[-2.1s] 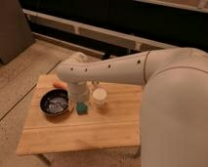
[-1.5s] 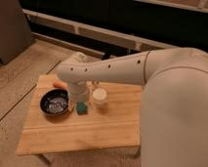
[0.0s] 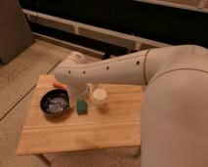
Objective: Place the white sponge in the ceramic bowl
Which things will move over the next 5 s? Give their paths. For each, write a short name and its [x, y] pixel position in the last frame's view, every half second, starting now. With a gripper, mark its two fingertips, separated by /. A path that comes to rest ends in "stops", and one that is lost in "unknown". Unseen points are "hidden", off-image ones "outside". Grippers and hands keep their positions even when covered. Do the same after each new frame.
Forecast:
robot's right gripper: [74, 106]/[94, 104] [74, 107]/[93, 105] [74, 107]/[93, 105] [75, 107]/[94, 105] [76, 107]/[95, 105] [77, 105]/[95, 103] [75, 103]/[92, 102] [75, 103]/[92, 102] [74, 106]/[90, 103] [76, 99]/[92, 98] [76, 103]/[92, 101]

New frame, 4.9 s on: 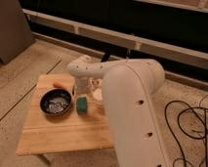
green scouring sponge: [82, 106] [82, 106] [82, 106] [82, 106] [82, 106] [82, 106] [82, 106] [85, 95] [74, 92] [71, 92] [67, 89]
robot's right gripper: [76, 102]/[92, 100] [77, 105]/[91, 102] [78, 104]/[92, 101] [77, 104]/[91, 102] [75, 104]/[89, 102] [77, 106]/[86, 104] [82, 103]/[84, 103] [83, 90]/[85, 90] [72, 89]/[73, 88] [71, 89]/[73, 88] [68, 84]/[70, 84]

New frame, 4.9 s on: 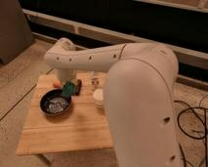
green scouring sponge: [69, 89] [62, 89] [56, 92] [54, 98] hidden hidden hidden hidden hidden hidden hidden
robot's right gripper: [69, 85]/[70, 84] [62, 88]/[63, 87] [56, 92]/[57, 91] [56, 96]/[57, 95] [56, 96]/[57, 96] [53, 98]/[55, 96] [50, 97]/[56, 95] [50, 98]/[56, 95] [50, 98]/[56, 95] [51, 97]/[55, 95] [45, 100]/[60, 92]

